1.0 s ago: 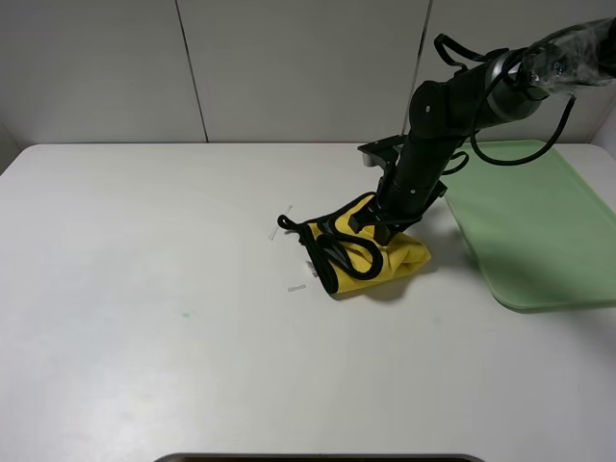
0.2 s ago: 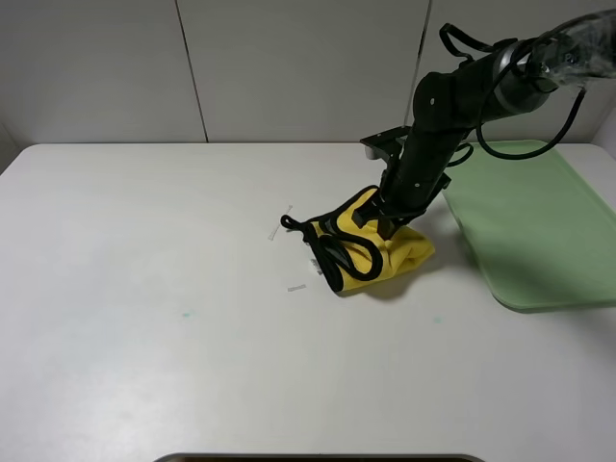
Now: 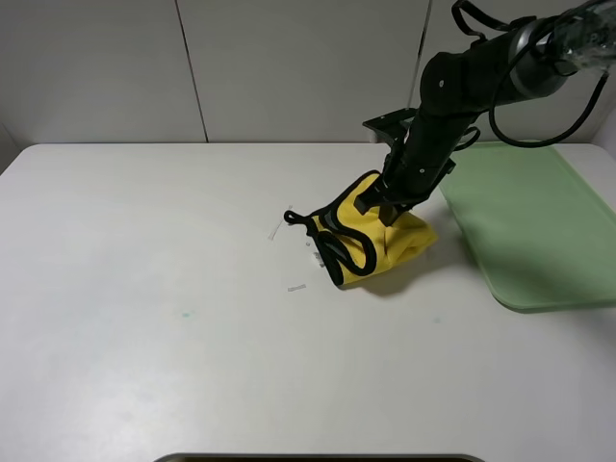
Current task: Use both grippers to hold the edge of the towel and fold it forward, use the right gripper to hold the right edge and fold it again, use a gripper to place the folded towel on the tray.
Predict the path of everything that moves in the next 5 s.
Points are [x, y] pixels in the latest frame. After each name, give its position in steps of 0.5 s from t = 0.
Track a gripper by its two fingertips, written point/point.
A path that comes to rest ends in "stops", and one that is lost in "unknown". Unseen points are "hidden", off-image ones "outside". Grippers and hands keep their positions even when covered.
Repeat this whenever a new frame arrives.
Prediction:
yellow towel with black trim: [368, 234] [406, 212] [467, 197] [523, 192] [540, 192] [538, 197] [536, 205] stops
black robot gripper: [387, 226]/[391, 222] [423, 204]/[427, 201] [484, 191]/[488, 187] [539, 187]/[543, 183] [556, 187]/[560, 183] [566, 173]/[577, 171] [579, 154]/[602, 154] [587, 142]/[614, 144] outside outside outside

